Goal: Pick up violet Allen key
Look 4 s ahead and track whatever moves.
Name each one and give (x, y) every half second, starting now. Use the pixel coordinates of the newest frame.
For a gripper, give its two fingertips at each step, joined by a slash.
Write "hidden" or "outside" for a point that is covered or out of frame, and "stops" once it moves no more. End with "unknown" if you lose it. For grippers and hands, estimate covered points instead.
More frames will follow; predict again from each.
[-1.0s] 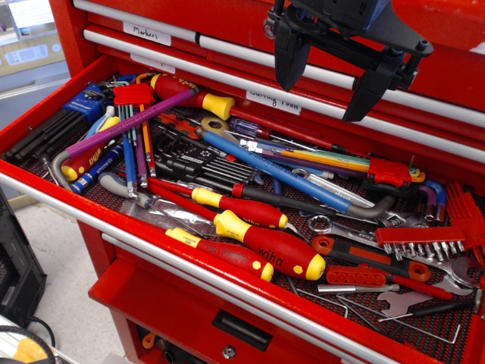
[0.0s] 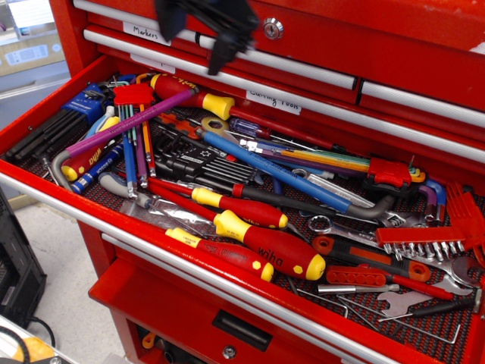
violet Allen key: (121, 128) (121, 128) (121, 128) (121, 128) (121, 128) (123, 126) (104, 80) (88, 43) (73, 6)
black robot gripper: (167, 41)/(211, 74) (139, 76)/(175, 102) (139, 108)/(171, 129) (141, 110)/(164, 127) (142, 111)/(158, 125) (146, 110)/(156, 124) (128, 66)/(136, 78) outside outside

